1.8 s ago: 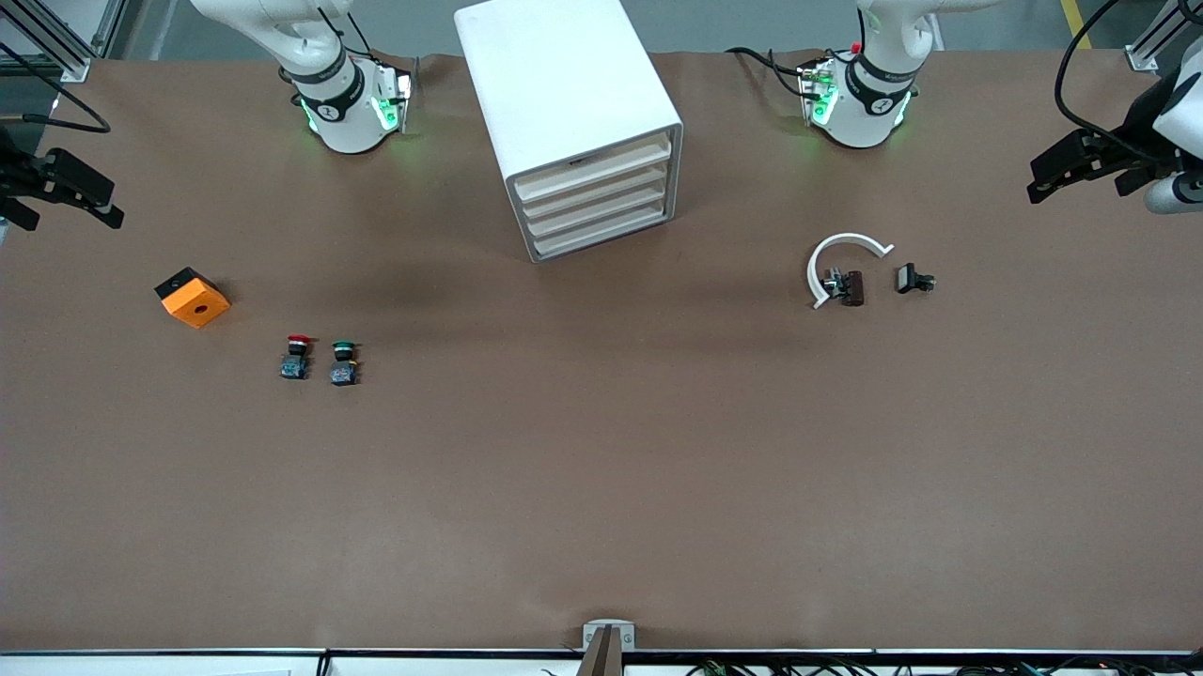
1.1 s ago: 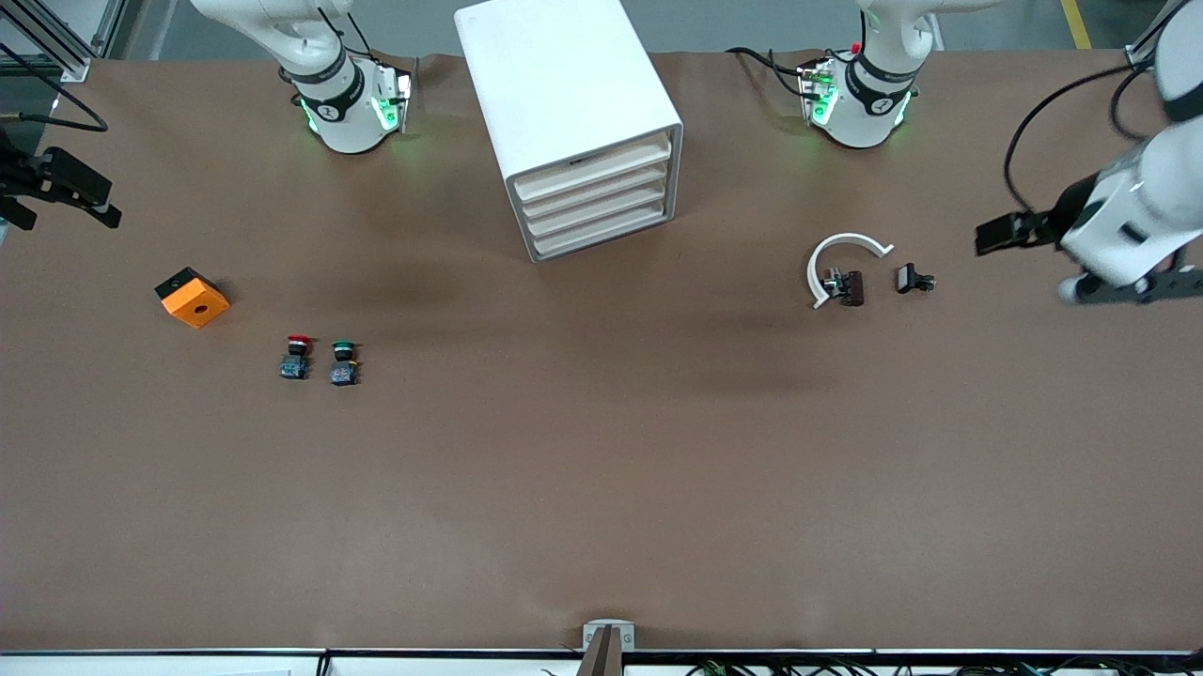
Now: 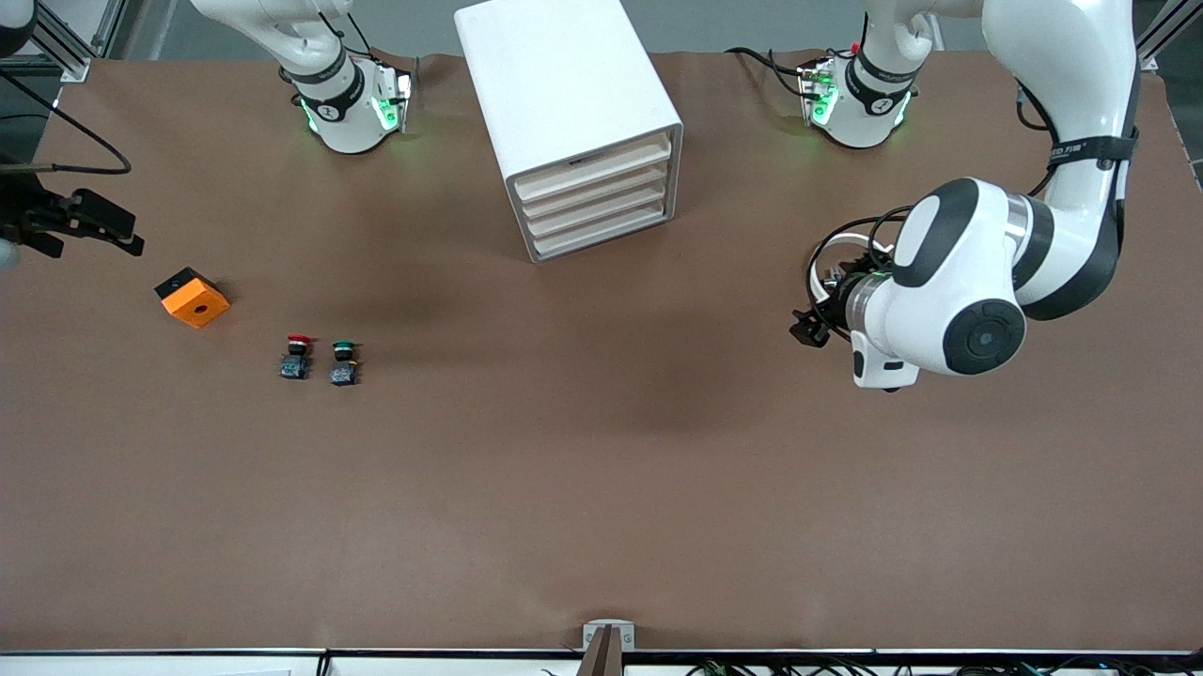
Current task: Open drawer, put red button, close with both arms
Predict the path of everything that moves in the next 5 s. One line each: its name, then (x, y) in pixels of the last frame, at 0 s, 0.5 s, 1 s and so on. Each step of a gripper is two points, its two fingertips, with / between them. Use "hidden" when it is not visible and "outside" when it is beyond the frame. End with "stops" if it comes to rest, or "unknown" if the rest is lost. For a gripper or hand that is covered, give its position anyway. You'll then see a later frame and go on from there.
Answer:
red push button: (295, 357) (295, 357) (295, 357) (295, 357) (295, 357) (295, 357) (293, 358) (284, 342) (301, 295) (416, 233) (545, 212)
white cabinet drawer: (583, 156) (583, 156) (583, 156) (583, 156) (583, 156) (583, 156) (593, 180) (607, 211) (613, 225) stops
robot's left gripper: (800, 314)/(843, 270) (764, 310)/(790, 258) (697, 258)/(716, 208) (645, 234)/(652, 196) (609, 213)/(611, 186) (593, 188)/(594, 176) (608, 211)/(608, 206) (622, 242)/(622, 237) (637, 289)/(635, 263) (710, 368)/(709, 321) (806, 406)/(815, 349)
robot's right gripper: (64, 250)/(138, 248) (119, 293)/(186, 291) (177, 343)/(235, 342) (222, 364)/(274, 362) (252, 369)/(301, 367) (264, 369)/(309, 366) (281, 370)/(302, 368) (271, 359)/(293, 358) (281, 306)/(306, 309) (394, 238)/(419, 250) (539, 217)/(556, 236)

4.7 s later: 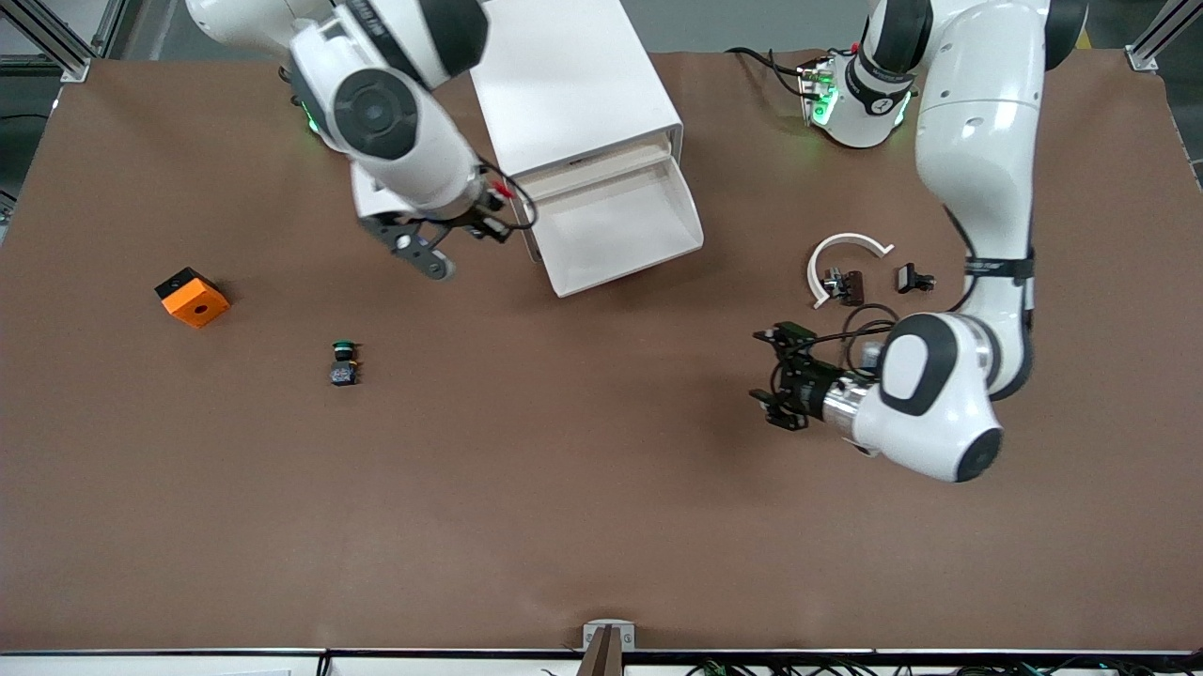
red push button: (489, 205) (591, 219) (605, 226) (612, 234) stops
robot's left gripper: (751, 388)/(755, 335) (836, 406)/(849, 350) (862, 398)/(896, 349) (896, 386)/(949, 351) (898, 377)/(954, 348) (846, 378)/(901, 356) (787, 364)/(843, 349) (755, 337)/(810, 326) (724, 319)/(779, 314) (685, 302)/(738, 299) (646, 297)/(696, 291)
robot's right gripper: (473, 214)/(494, 230) (574, 220)/(588, 240) (604, 228)/(615, 248) (602, 234)/(613, 255) (592, 207)/(617, 254) (477, 178)/(515, 230) (324, 189)/(380, 225) (208, 218)/(273, 232) (174, 237)/(238, 237) (157, 244)/(224, 242) (114, 234)/(185, 234)

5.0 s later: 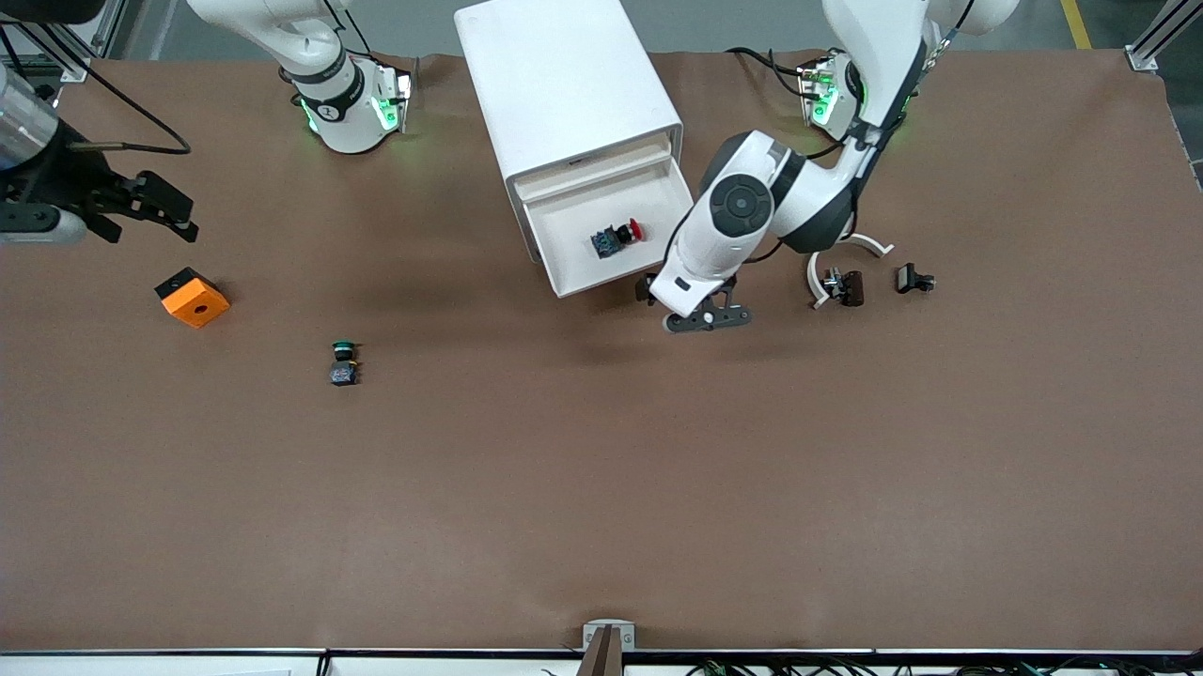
white cabinet drawer: (613, 225) (597, 198) (583, 156) stops
robot's left gripper: (649, 299)/(699, 294) (615, 265)/(663, 258) (585, 223)/(633, 215) (586, 222)/(633, 212) (647, 315)/(696, 298) (746, 383)/(795, 356) (840, 406)/(891, 373) (929, 374)/(989, 344) (989, 323)/(1058, 301) (1015, 246)/(1094, 234) (1001, 185)/(1079, 180)
robot's right gripper: (119, 236)/(190, 235) (86, 229)/(158, 230) (76, 230)/(148, 232) (54, 225)/(127, 229) (50, 224)/(122, 226) (62, 231)/(134, 232) (68, 233)/(139, 233) (69, 233)/(141, 233) (57, 231)/(130, 231) (51, 231)/(126, 231) (45, 230)/(120, 230)

